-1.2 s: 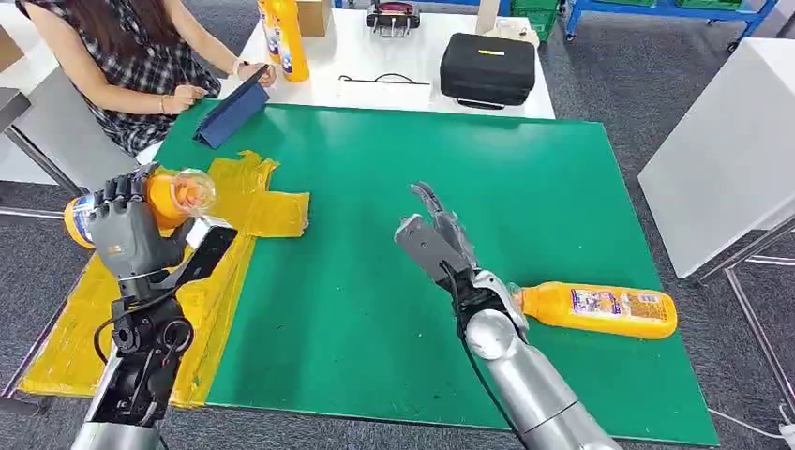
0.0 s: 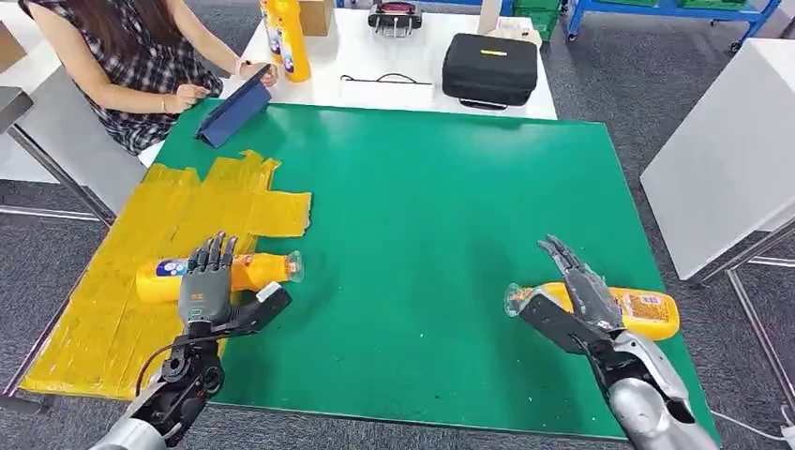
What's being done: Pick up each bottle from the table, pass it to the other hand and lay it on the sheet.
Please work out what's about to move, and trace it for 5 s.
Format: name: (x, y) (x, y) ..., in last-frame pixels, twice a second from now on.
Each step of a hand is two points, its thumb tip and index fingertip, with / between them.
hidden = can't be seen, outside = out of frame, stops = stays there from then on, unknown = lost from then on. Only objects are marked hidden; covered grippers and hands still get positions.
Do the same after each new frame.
orange detergent bottle: (214, 276) (215, 279) (216, 283) (214, 285) (210, 285) (182, 244) (159, 138) (225, 23) (246, 27) (260, 28) (259, 25)
orange detergent bottle: (595, 308) (595, 308) (595, 308) (595, 308) (595, 308) (594, 308) (593, 307) (591, 309) (585, 305) (546, 278) (462, 219)
left robot hand: (252, 302)/(235, 237) (227, 278)/(211, 223) (202, 254)/(188, 208) (188, 240)/(178, 197) (194, 239)/(188, 194) (190, 229)/(185, 187) (192, 219)/(190, 178) (196, 215)/(197, 176) (201, 217)/(206, 181) (223, 214)/(216, 180) (288, 230)/(268, 179)
right robot hand: (528, 298)/(542, 241) (569, 319)/(578, 266) (609, 339)/(614, 290) (637, 348)/(644, 301) (646, 338)/(665, 292) (618, 321)/(636, 273) (592, 324)/(602, 273) (592, 328)/(602, 280) (595, 332)/(605, 284) (556, 312)/(571, 263) (465, 261)/(491, 210)
human hand on the left: (197, 93)/(209, 92) (186, 137)/(190, 145) (174, 180)/(170, 197) (165, 221)/(157, 243) (163, 259)/(153, 278) (146, 221)/(125, 247) (143, 130)/(132, 159) (222, 70)/(228, 81) (187, 123)/(186, 136) (166, 153)/(161, 168) (164, 151)/(160, 166)
human hand on the right: (263, 67)/(275, 73) (264, 68)/(275, 74) (264, 68)/(275, 74) (264, 69)/(275, 75) (263, 70)/(275, 75) (263, 69)/(275, 74) (252, 60)/(267, 65) (211, 40)/(239, 42) (222, 31)/(239, 31) (237, 36)/(249, 38) (255, 58)/(270, 64)

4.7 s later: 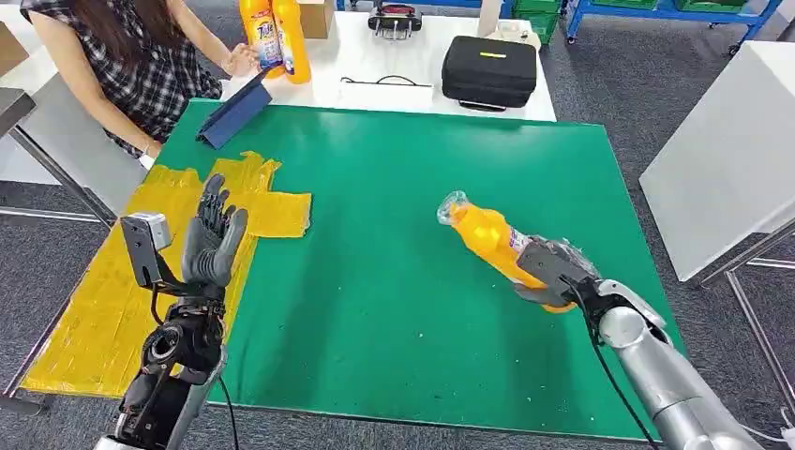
orange detergent bottle: (511, 254) (430, 195) (370, 185) (336, 187) (325, 195) (314, 207) (308, 218) (304, 221) (307, 218) (270, 209) (212, 203)
left robot hand: (242, 211)/(220, 175) (318, 242)/(299, 181) (342, 235)/(314, 178) (351, 232)/(315, 180) (347, 234)/(307, 187) (338, 244)/(304, 195) (330, 250)/(305, 198) (326, 250)/(310, 196) (333, 235)/(315, 195) (303, 215)/(270, 187) (247, 214)/(212, 171)
right robot hand: (517, 290)/(537, 240) (430, 241)/(461, 190) (376, 239)/(399, 185) (348, 246)/(364, 186) (337, 256)/(352, 194) (324, 262)/(345, 203) (318, 271)/(338, 211) (315, 273)/(336, 215) (309, 275)/(331, 204) (338, 256)/(354, 200) (370, 236)/(379, 192)
human hand on the right: (245, 47)/(258, 52) (262, 65)/(277, 72) stops

